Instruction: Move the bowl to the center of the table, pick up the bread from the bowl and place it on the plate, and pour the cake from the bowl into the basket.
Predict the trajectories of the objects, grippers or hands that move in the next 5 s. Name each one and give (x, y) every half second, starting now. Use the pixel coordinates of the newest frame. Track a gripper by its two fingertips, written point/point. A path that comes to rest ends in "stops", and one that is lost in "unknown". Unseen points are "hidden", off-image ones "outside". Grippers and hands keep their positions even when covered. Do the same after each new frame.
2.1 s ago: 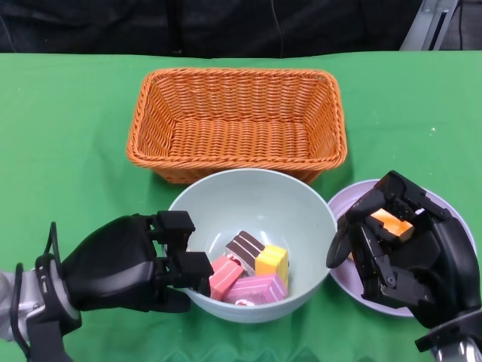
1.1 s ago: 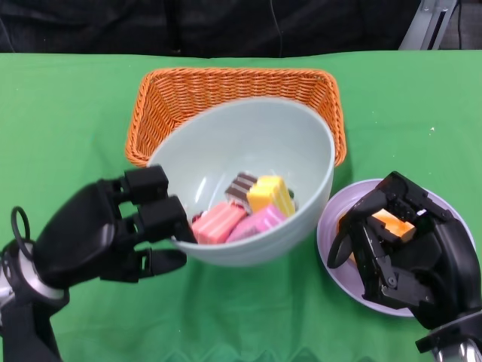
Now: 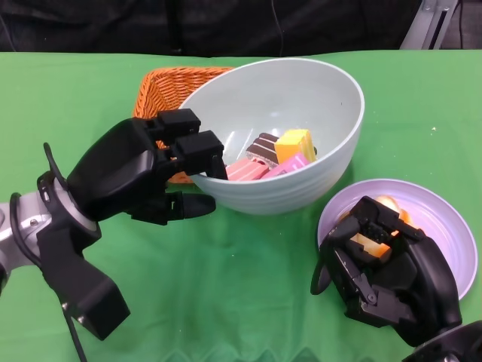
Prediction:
pale blue bowl: (273, 135) (284, 106) (296, 77) (305, 55) (303, 59) (299, 65) (298, 57) (299, 48) (281, 35) (262, 32) (244, 32)
yellow cake slice: (295, 149) hidden hidden hidden hidden hidden hidden hidden (251, 139) stops
magenta striped cake slice: (285, 171) hidden hidden hidden hidden hidden hidden hidden (233, 124) stops
salmon pink cake slice with cherry: (246, 173) hidden hidden hidden hidden hidden hidden hidden hidden hidden (201, 150)
chocolate cake slice: (266, 152) hidden hidden hidden hidden hidden hidden hidden hidden hidden (190, 134)
left black robot gripper: (215, 204)/(226, 181) (239, 168)/(245, 136) (263, 133)/(264, 90) (282, 102)/(278, 51) (282, 86)/(274, 37) (278, 83)/(265, 37) (269, 59)/(252, 26) (264, 42)/(244, 18) (248, 13)/(220, 6) (232, 3)/(205, 4) (217, 0)/(192, 4)
right black robot gripper: (314, 293)/(322, 249) (308, 306)/(314, 261) (301, 319)/(305, 273) (295, 330)/(298, 283) (293, 337)/(294, 290) (289, 342)/(289, 296) (288, 345)/(287, 300) (288, 345)/(287, 301) (287, 348)/(286, 305) (288, 351)/(286, 307) (288, 354)/(286, 310)

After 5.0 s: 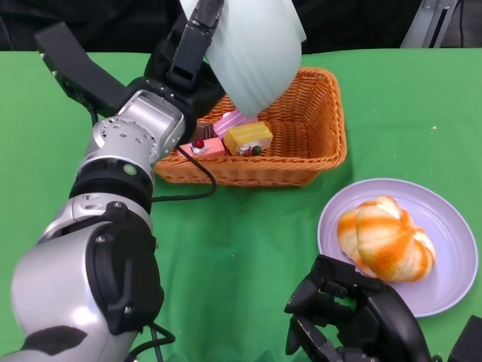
pale blue bowl: (244, 32) (276, 23) (279, 41) (245, 70) (211, 99) (188, 133) (200, 186) (200, 223) (196, 245) stops
left black robot gripper: (217, 0)/(192, 4) (269, 15)/(233, 0) (254, 73)/(241, 19) (216, 125)/(207, 83) (178, 177)/(174, 147) (149, 227)/(149, 207) (152, 266)/(159, 251) (150, 295)/(159, 287) (142, 310)/(149, 311) (144, 319)/(167, 302) (153, 341)/(200, 265)
right black robot gripper: (288, 354)/(286, 310) (287, 351)/(285, 308) (287, 339)/(288, 299) (292, 323)/(295, 282) (296, 307)/(301, 266) (300, 292)/(306, 252) (300, 288)/(308, 247) (301, 287)/(310, 244) stops

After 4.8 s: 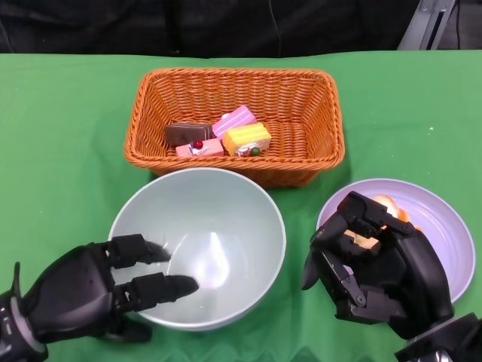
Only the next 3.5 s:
left black robot gripper: (151, 333)/(198, 285) (156, 354)/(203, 235) (160, 270)/(176, 203) (147, 244)/(173, 219) (139, 248)/(167, 239) (135, 261)/(161, 251) (133, 258)/(159, 250) (131, 256)/(157, 249)
right black robot gripper: (304, 289)/(312, 244) (303, 292)/(311, 246) (303, 293)/(311, 247) (318, 281)/(329, 237) (329, 268)/(342, 226) (334, 260)/(347, 219) stops

